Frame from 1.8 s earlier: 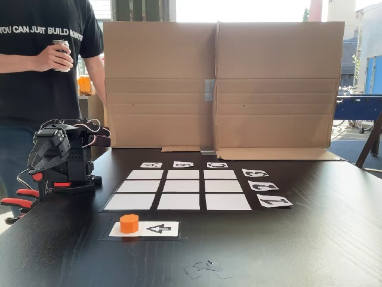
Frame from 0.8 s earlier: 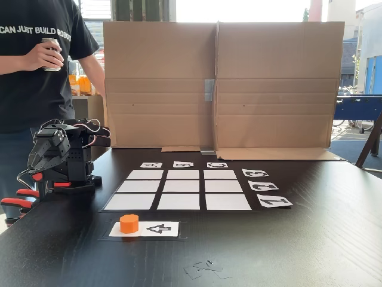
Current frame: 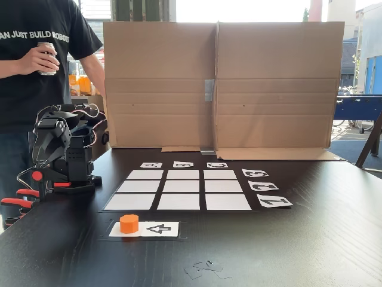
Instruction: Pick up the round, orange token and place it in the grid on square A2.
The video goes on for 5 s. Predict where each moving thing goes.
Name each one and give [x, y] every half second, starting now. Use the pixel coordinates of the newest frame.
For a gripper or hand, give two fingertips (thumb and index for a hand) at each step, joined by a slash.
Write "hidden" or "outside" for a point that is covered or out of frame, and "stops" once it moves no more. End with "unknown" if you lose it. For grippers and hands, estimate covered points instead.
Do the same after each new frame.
orange token: [129, 224] [129, 224] [129, 224] [129, 224] [129, 224] [129, 224] [129, 224] [129, 224] [129, 224] [127, 224] [121, 218]
gripper: [36, 168]/[35, 166] [51, 156]/[45, 147] [66, 151]/[60, 140] [82, 163]/[82, 158] [86, 187]/[86, 189] [94, 196]/[106, 199] [105, 204]/[125, 208] [112, 207]/[137, 211] [114, 215]/[140, 221] [114, 222]/[140, 231] [115, 226]/[124, 229]

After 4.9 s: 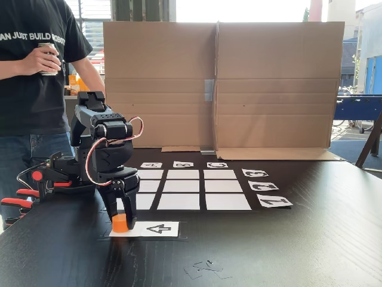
orange token: [121, 223] [121, 198] [121, 173] [125, 159] [133, 159] [142, 159] [144, 165] [142, 173] [140, 179] [141, 183] [141, 183]
gripper: [115, 226]/[124, 228] [113, 221]/[122, 223] [106, 184]/[115, 181] [120, 162]/[131, 159] [138, 155]/[147, 152] [144, 159]/[150, 156] [138, 173]/[143, 170] [135, 181]/[140, 178] [135, 187]/[140, 184] [134, 189]/[149, 181] [160, 163]/[183, 147]

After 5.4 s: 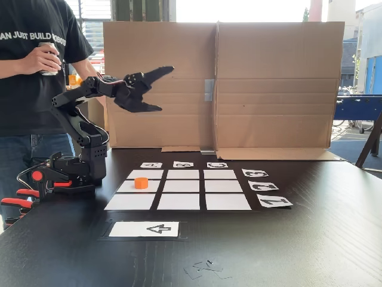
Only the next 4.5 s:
silver drink can: [48, 59] [48, 59] [47, 58] [46, 57] [49, 57] [54, 58] [59, 58] [62, 57] [65, 54] [67, 51]
hand on the left: [50, 47]/[59, 54] [50, 47]/[58, 54] [49, 46]/[58, 52] [48, 45]/[57, 51] [50, 46]/[59, 52] [56, 47]/[65, 53] [62, 48]/[71, 55] [64, 46]/[73, 53] [66, 43]/[75, 50] [68, 40]/[77, 47]
hand on the right: outside outside outside [105, 132]/[110, 138] [99, 126]/[103, 133] [89, 115]/[91, 125] [78, 105]/[79, 116] [79, 108]/[79, 118] [82, 113]/[82, 121] [85, 118]/[85, 124]
gripper: [161, 112]/[179, 83] [86, 82]/[90, 52] [21, 111]/[21, 111] [20, 163]/[20, 162] [23, 172]/[23, 171] stops

